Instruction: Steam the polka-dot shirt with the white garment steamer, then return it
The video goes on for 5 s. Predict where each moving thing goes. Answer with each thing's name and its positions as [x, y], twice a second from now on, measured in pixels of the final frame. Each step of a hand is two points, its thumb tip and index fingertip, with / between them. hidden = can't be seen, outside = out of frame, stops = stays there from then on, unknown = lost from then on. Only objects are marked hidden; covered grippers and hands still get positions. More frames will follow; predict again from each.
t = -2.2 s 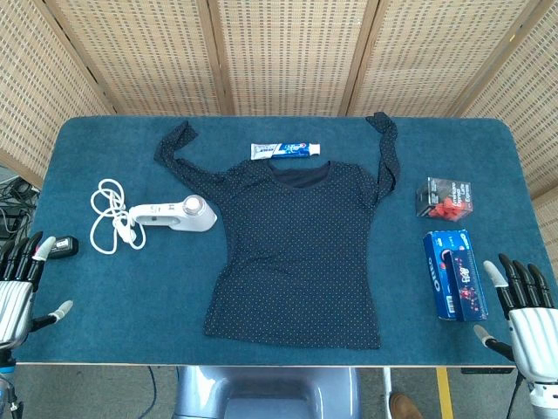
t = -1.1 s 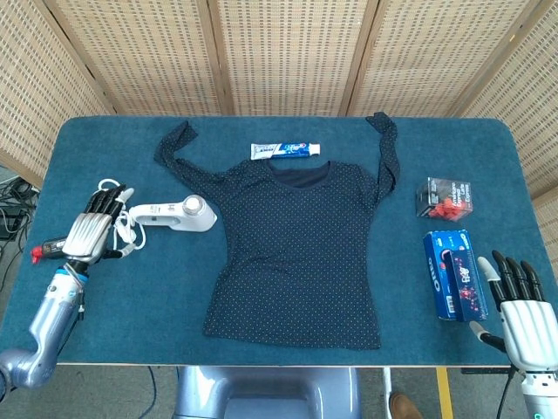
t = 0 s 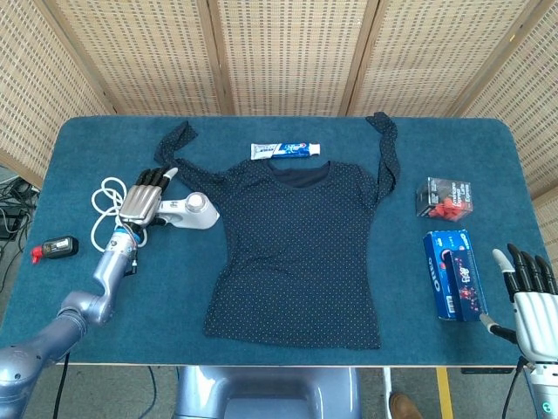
white garment steamer: [174, 212] [175, 212] [173, 211] [166, 205] [172, 191] [209, 190] [237, 209] [252, 220] [264, 227] [273, 238] [275, 251]
left robot hand: [171, 219]/[177, 168] [172, 216]/[178, 165] [171, 215]/[173, 176] [167, 211]/[163, 190] [177, 197]/[169, 175] [214, 196]/[209, 173] [243, 214]/[240, 193] [257, 227]/[255, 206] [269, 235]/[267, 214] [274, 246]/[274, 226] [275, 259]/[278, 239]

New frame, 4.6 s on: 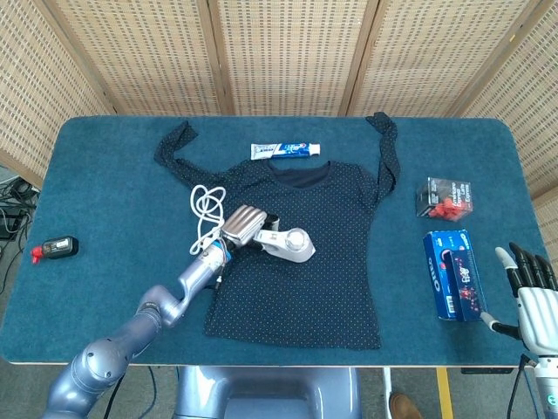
white garment steamer: [274, 241] [275, 255] [275, 270] [272, 291] [268, 302] [266, 302] [259, 278] [255, 268] [266, 295] [270, 307] [249, 289]
left robot hand: [275, 249]/[276, 229] [275, 262]/[279, 243] [274, 277]/[281, 259] [269, 296]/[277, 278] [259, 305]/[273, 291] [256, 304]/[270, 290] [252, 282]/[263, 266] [247, 273]/[258, 256] [256, 298]/[270, 282] [260, 309]/[275, 294] [239, 291]/[253, 276]

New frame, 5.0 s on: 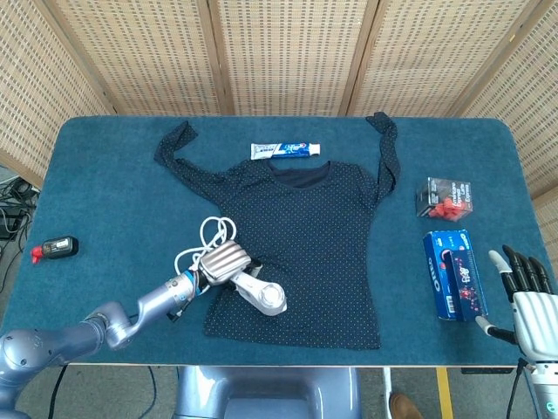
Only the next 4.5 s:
white garment steamer: [249, 289] [246, 289] [254, 295] [254, 295] [229, 265] [184, 212] [155, 196] [157, 204] [162, 208] [162, 208]
left robot hand: [240, 292]/[253, 276] [235, 291]/[249, 275] [243, 297]/[257, 281] [244, 297]/[258, 282] [220, 269]/[232, 252] [182, 219]/[180, 198] [158, 204]/[149, 182] [161, 210]/[153, 173] [162, 216]/[156, 159] [156, 218]/[153, 157]
right robot hand: [477, 317]/[490, 251] [476, 318]/[489, 252] [476, 318]/[489, 253] [476, 319]/[488, 253] [473, 321]/[485, 254] [470, 323]/[480, 256] [468, 323]/[477, 256] [467, 323]/[476, 256] [465, 325]/[474, 258] [463, 327]/[471, 261]

